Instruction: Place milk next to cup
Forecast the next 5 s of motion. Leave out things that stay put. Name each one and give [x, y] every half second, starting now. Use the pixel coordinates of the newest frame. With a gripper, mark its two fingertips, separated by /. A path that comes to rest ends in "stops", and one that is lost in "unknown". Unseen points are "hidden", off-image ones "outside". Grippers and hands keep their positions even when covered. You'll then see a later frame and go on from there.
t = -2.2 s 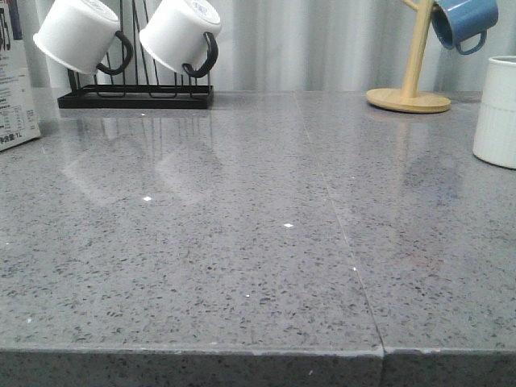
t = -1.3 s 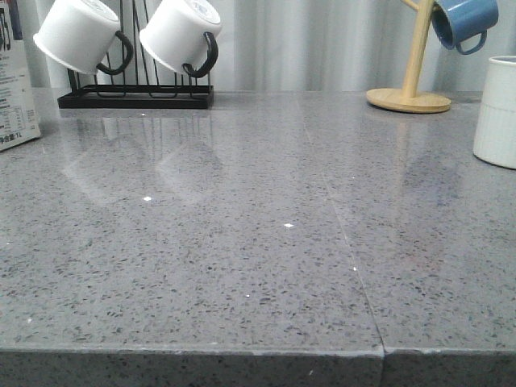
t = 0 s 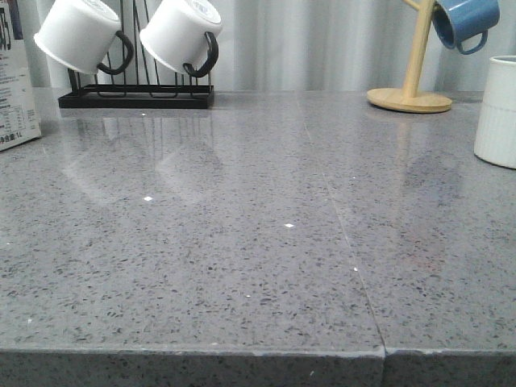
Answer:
white HOME mug: [506, 113] [506, 113] [506, 113] [506, 113] [508, 94] [457, 86] [368, 95] [314, 101] [312, 107] [312, 114] [312, 114]
robot's right gripper: outside outside outside outside outside [510, 76]/[513, 76] [363, 91]/[365, 91] [339, 113]/[340, 113] [332, 113]/[340, 111] [331, 101]/[348, 100] [357, 99]/[374, 97]

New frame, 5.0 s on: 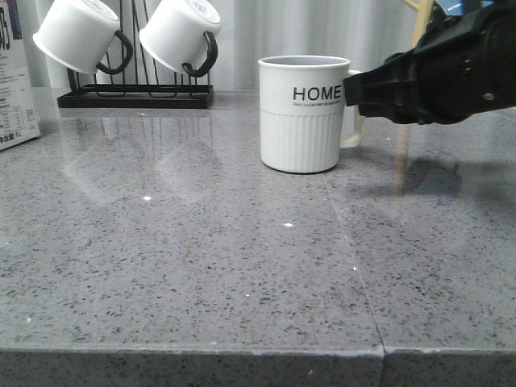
blue and white milk carton: [10, 77] [10, 77] [10, 77] [10, 77] [10, 77] [10, 77] [10, 77] [9, 76] [8, 74] [4, 73] [34, 57]
robot's right gripper: [357, 99]/[374, 97] [460, 74]/[460, 74] outside outside outside stops

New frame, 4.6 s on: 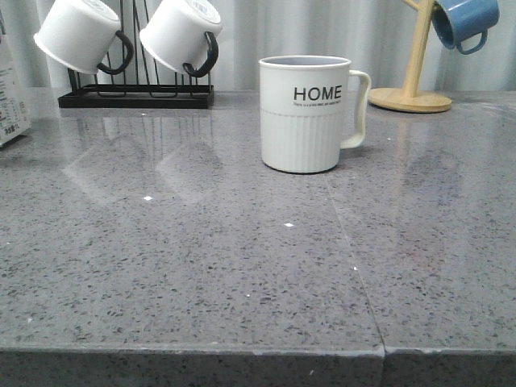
blue and white milk carton: [3, 73] [42, 53] [139, 69] [191, 77] [199, 77] stops
robot's left gripper: outside outside [112, 16]/[144, 13] [169, 23]/[201, 20] [157, 26]/[207, 17] [130, 26]/[182, 18] outside outside outside outside outside

